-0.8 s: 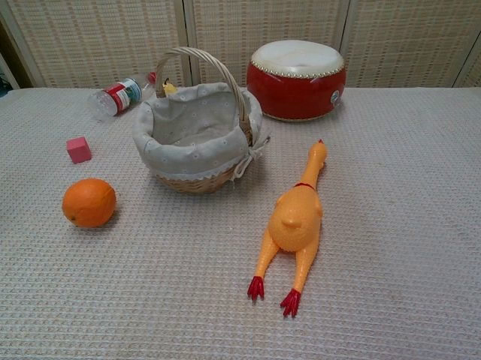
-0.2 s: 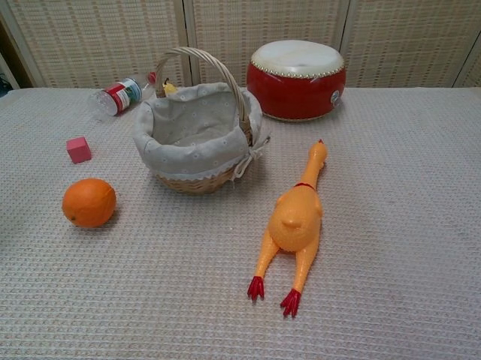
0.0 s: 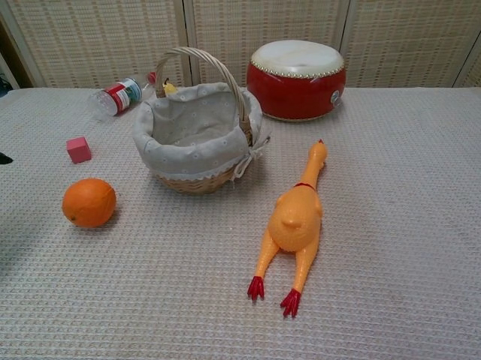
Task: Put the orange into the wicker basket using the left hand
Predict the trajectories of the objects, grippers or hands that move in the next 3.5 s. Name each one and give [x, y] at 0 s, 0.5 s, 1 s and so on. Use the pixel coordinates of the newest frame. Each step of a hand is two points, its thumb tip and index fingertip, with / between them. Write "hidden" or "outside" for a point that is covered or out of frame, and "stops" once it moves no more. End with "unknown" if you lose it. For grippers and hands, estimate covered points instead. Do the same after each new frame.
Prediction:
orange: [89, 202] [89, 202] [89, 202] [82, 187] [104, 136] [141, 103] [166, 120] [191, 134]
left robot hand: [0, 229]/[12, 160] [52, 233]/[93, 172] [89, 227]/[132, 173] [81, 210]/[113, 170] [107, 159]/[131, 121] [147, 126]/[166, 87] [164, 123]/[182, 74] [108, 119]/[128, 60]

